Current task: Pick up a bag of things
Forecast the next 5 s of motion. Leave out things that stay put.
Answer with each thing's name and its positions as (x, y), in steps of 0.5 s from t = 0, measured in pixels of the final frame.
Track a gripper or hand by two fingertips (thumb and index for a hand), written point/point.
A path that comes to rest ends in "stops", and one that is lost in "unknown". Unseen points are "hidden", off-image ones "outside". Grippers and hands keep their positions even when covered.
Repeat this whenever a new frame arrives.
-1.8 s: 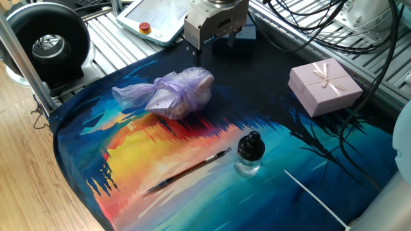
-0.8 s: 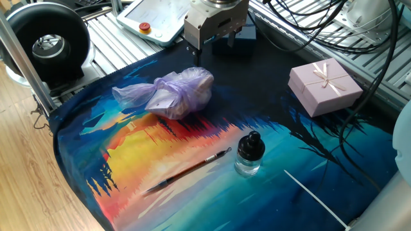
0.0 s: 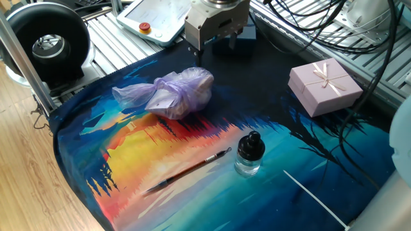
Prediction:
gripper: (216, 57)/(218, 56) (223, 63)/(226, 62) (224, 64)/(227, 63) (223, 64)/(226, 63) (223, 64)/(226, 63) (222, 62)/(225, 61) (220, 62)/(222, 61) (221, 64)/(223, 63) stops

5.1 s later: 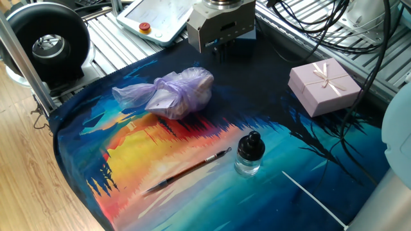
human hand: outside outside (76, 14)/(83, 20) (76, 18)/(85, 28) (77, 19)/(86, 30) (77, 19)/(87, 30) (77, 19)/(87, 30) (78, 19)/(88, 30) outside outside outside
gripper: (223, 64)/(225, 63) (223, 64)/(225, 63) (224, 64)/(226, 63) (225, 63)/(227, 62) (224, 63)/(226, 62) (223, 63)/(225, 62) (222, 63)/(225, 62) (222, 63)/(224, 62) (217, 57)/(219, 56) (202, 32)/(204, 31) (201, 30)/(204, 29)

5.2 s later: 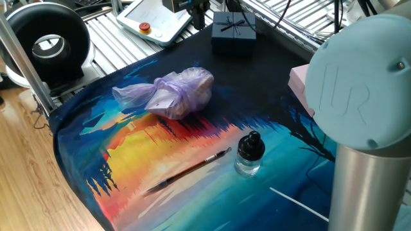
gripper: (201, 30)/(204, 29) (196, 10)/(199, 10) (200, 5)/(203, 4) (210, 13)/(212, 12) (213, 36)/(215, 35) (203, 47)/(205, 46) (193, 38)/(195, 36) (189, 29)/(192, 27) (186, 27)/(189, 26) stops

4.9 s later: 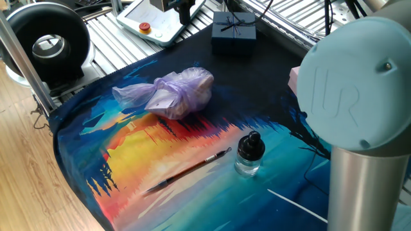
gripper: (187, 25)/(189, 24) (182, 31)/(184, 30) (173, 34)/(176, 33) (167, 37)/(170, 36) (160, 35)/(162, 34) (162, 41)/(164, 40) (161, 66)/(163, 65) (164, 81)/(173, 72) (162, 75)/(171, 66) (168, 81)/(177, 73) (172, 87)/(181, 79)

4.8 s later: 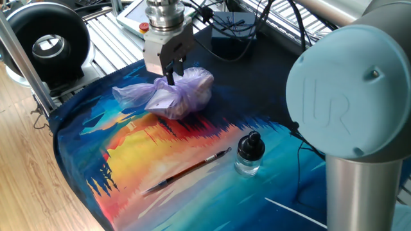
gripper: (173, 85)/(182, 76) (168, 89)/(177, 80) (164, 88)/(173, 80) (168, 88)/(176, 79) (169, 91)/(177, 81) (164, 93)/(172, 84) (163, 95)/(171, 86) (164, 94)/(173, 86) (167, 92)/(172, 87) stops

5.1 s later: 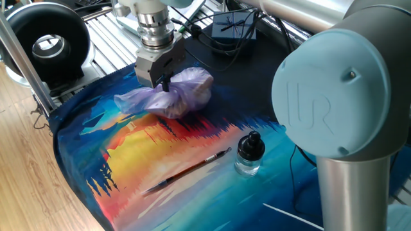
purple plastic bag of things: (172, 95) (169, 93) (165, 88) (162, 82) (164, 78) (166, 74) (171, 81) (177, 96) stops
gripper: (168, 90)/(169, 89) (164, 88)/(166, 87) (159, 76)/(161, 75) (161, 66)/(162, 65) (164, 58)/(166, 56) (168, 48)/(170, 47) (173, 42)/(174, 41) (176, 39)/(177, 38) (171, 40)/(173, 39) (167, 55)/(172, 51) (173, 68)/(183, 60)

